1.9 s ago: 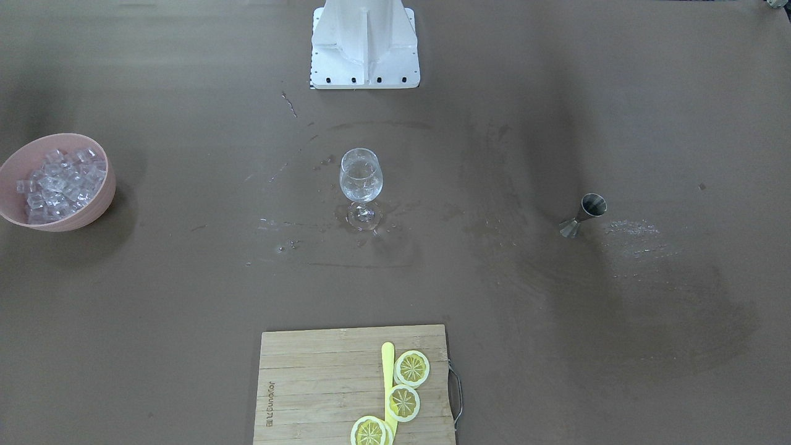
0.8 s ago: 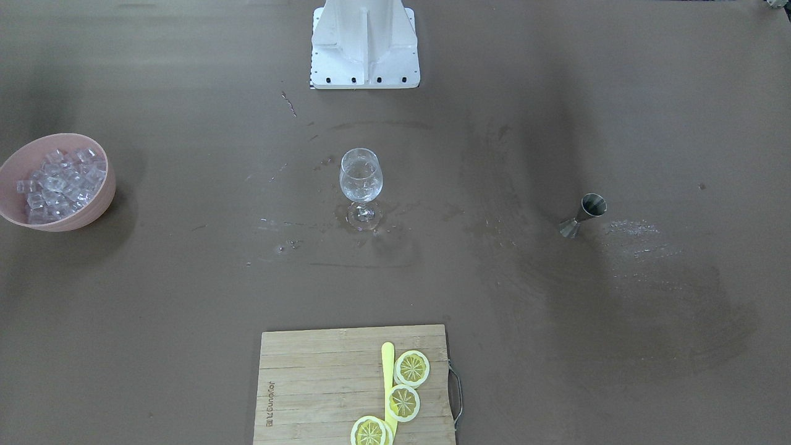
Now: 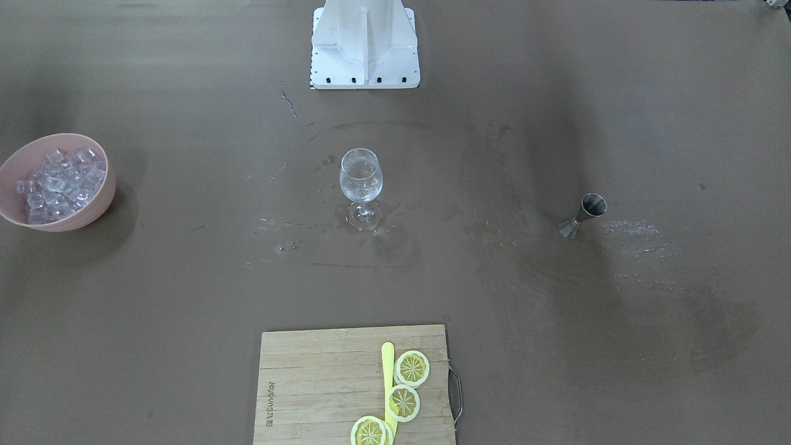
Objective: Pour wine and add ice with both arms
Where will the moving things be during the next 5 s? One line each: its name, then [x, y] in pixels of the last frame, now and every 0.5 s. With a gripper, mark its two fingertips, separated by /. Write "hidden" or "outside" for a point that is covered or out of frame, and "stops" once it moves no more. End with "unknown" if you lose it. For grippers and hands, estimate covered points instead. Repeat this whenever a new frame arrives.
robot's left gripper: outside outside outside outside [783, 171]/[740, 145] [719, 162]/[674, 143] [678, 170]/[629, 158] [655, 168]/[605, 161] [625, 175]/[578, 167] [615, 185]/[571, 179] [621, 188]/[578, 184]

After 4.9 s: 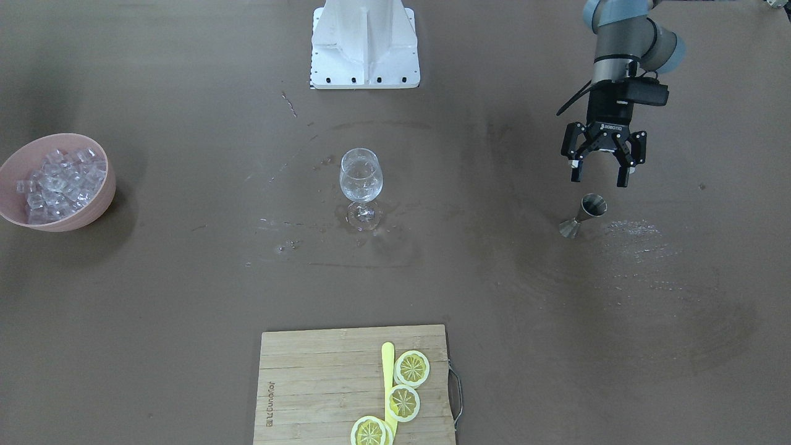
robot's left gripper: [620, 188]/[577, 183] [610, 195]/[567, 192] [606, 202]/[565, 200] [599, 211]/[558, 209] [591, 218]/[551, 216] [591, 217]/[551, 213] [593, 219]/[552, 215] [595, 222]/[558, 218] [593, 225]/[564, 223] [599, 228]/[570, 226] [596, 230]/[571, 228]

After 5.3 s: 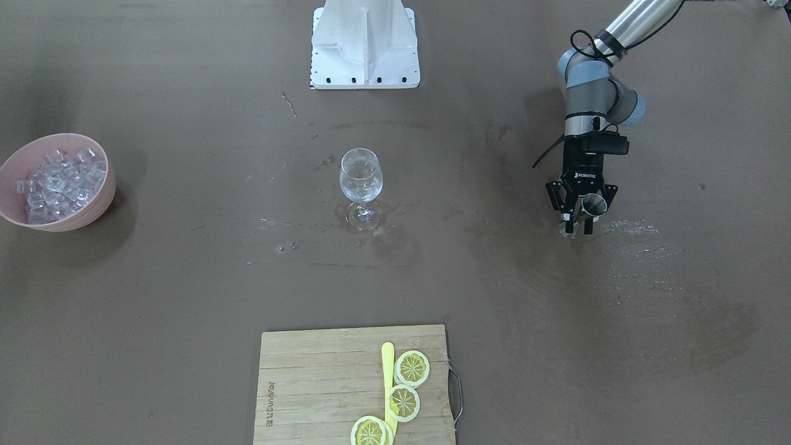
steel jigger: [585, 214] [583, 214] [581, 212] [569, 208] [549, 205] [524, 202] [505, 198] [487, 186] [468, 172] [450, 157] [425, 148]
robot's left gripper: [589, 235]/[570, 234] [586, 236]/[571, 235] [581, 234]/[572, 233] [568, 233]/[559, 232] [543, 232]/[533, 230] [517, 230]/[508, 227] [503, 226]/[494, 222] [479, 208]/[471, 204] [458, 188]/[451, 182] [447, 181]/[440, 174] [419, 175]/[412, 168]

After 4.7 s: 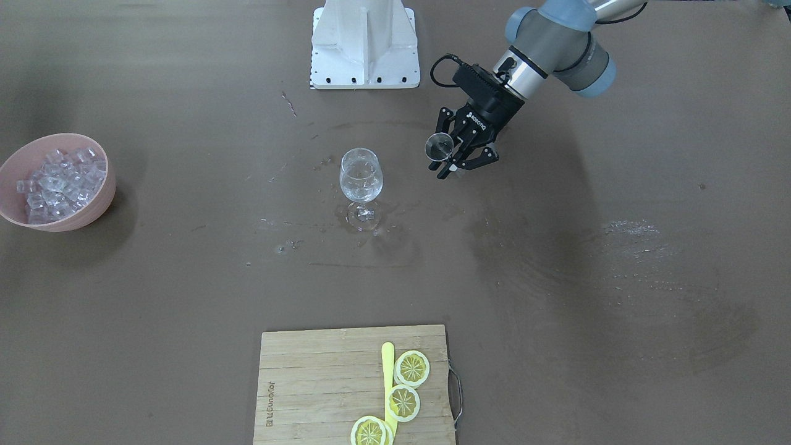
steel jigger: [444, 152] [417, 146] [410, 147] [405, 148] [400, 148] [400, 142] [400, 137] [398, 139] stops
robot's left gripper: [439, 179]/[432, 172] [413, 172]/[407, 164] [401, 170]/[395, 162] [398, 172]/[393, 164] [401, 173]/[395, 166] [398, 170]/[393, 163] [404, 162]/[398, 155] [402, 161]/[397, 155] [401, 164]/[396, 158] [404, 167]/[399, 160] [408, 170]/[403, 164]

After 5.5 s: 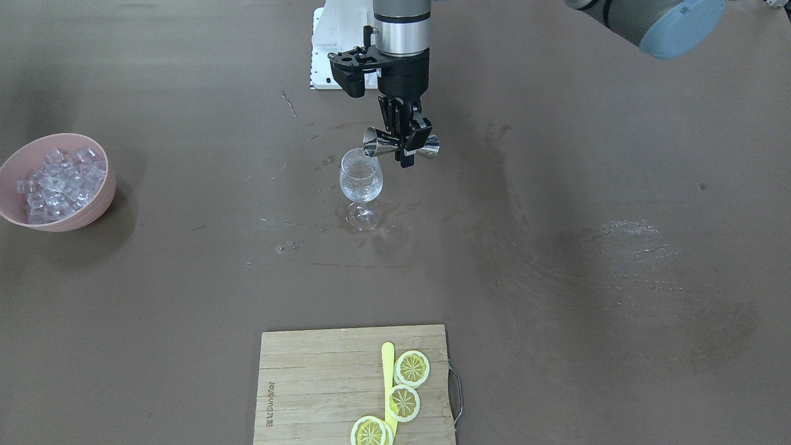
steel jigger: [399, 143] [401, 141] [402, 138] [401, 137] [398, 137] [396, 135] [395, 132] [390, 126] [386, 120] [397, 124] [444, 145]
robot's left gripper: [407, 167]/[402, 162] [408, 165]/[404, 159] [414, 163]/[409, 158] [410, 161]/[406, 156] [411, 158]/[407, 154] [409, 157]/[405, 152] [411, 154]/[407, 150] [407, 153]/[403, 149] [396, 150]/[392, 146] [399, 147]/[394, 143] [443, 170]/[436, 164]

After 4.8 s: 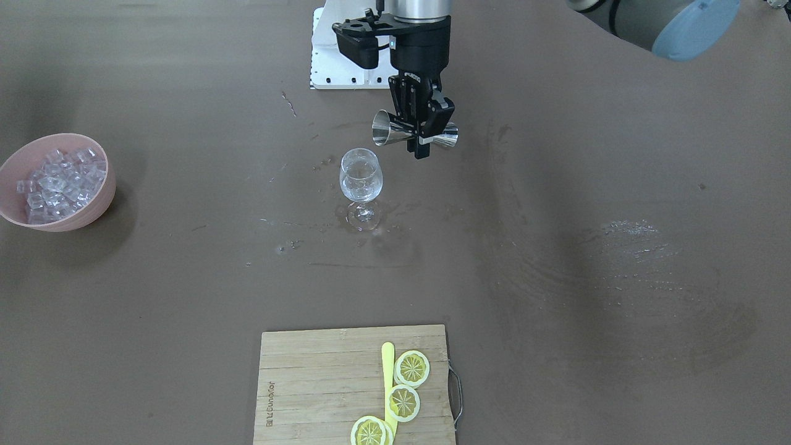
steel jigger: [413, 131] [489, 166] [554, 184] [592, 193] [613, 193] [588, 186] [564, 184] [565, 190] [568, 192] stops
robot's left gripper: [422, 158]/[416, 153] [497, 192]/[488, 186] [563, 208]/[552, 202] [583, 215]/[572, 209] [600, 217]/[590, 211] [572, 212]/[562, 207] [554, 211]/[544, 207] [557, 216]/[547, 213] stops

